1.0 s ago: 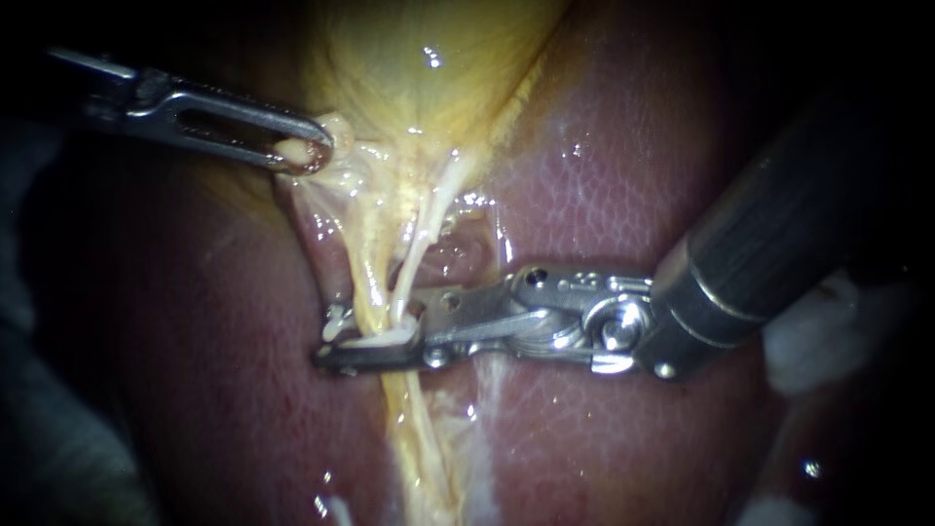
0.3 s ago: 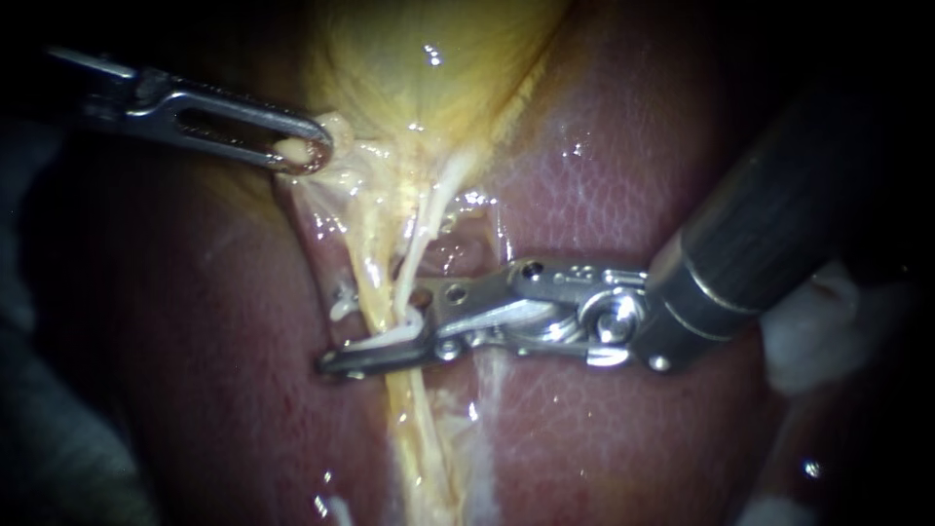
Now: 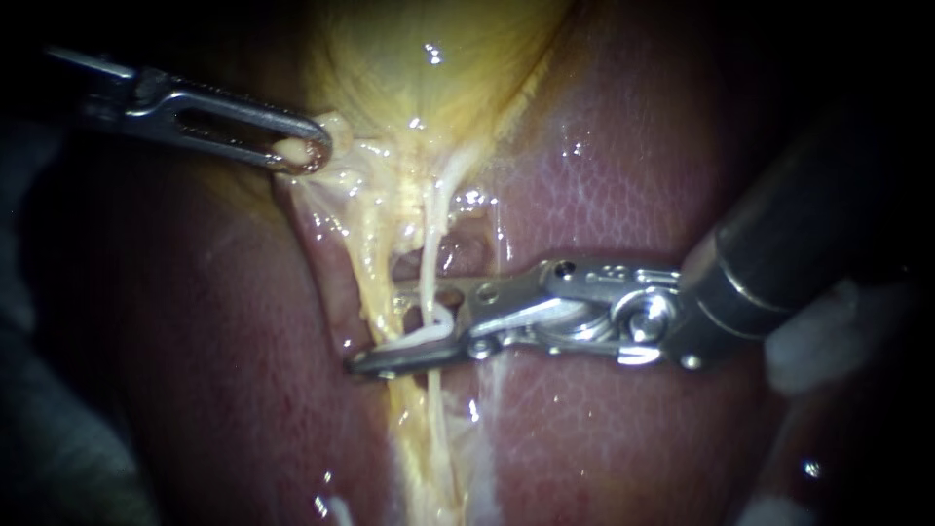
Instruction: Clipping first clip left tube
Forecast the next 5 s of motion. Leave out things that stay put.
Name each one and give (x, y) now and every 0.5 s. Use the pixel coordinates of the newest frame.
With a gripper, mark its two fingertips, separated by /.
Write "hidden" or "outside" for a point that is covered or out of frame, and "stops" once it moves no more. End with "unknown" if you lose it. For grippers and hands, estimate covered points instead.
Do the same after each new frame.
white surgical clip: (411, 320) (483, 305) (504, 311) (491, 329) (478, 348) (460, 351) (416, 364) (379, 392) (361, 419) (357, 424) (356, 412)
yellowish tube (cystic duct): (386, 336) (385, 336) (384, 336) (384, 336) (384, 336) (384, 336) (383, 337) (377, 342) (366, 351) stops
thin white tube (cystic artery): (430, 320) (440, 322) (444, 323) (445, 323) (445, 323) (451, 323) (450, 323) (444, 323) stops
right gripper: (368, 291)/(348, 365) (439, 277)/(424, 350) (460, 283)/(446, 355) (447, 301)/(431, 375) (435, 319)/(416, 394) (419, 321)/(400, 395) (374, 336)/(361, 410) (337, 364)/(326, 441) (316, 390)/(303, 468) (310, 406)/(300, 466) (306, 411)/(304, 438)

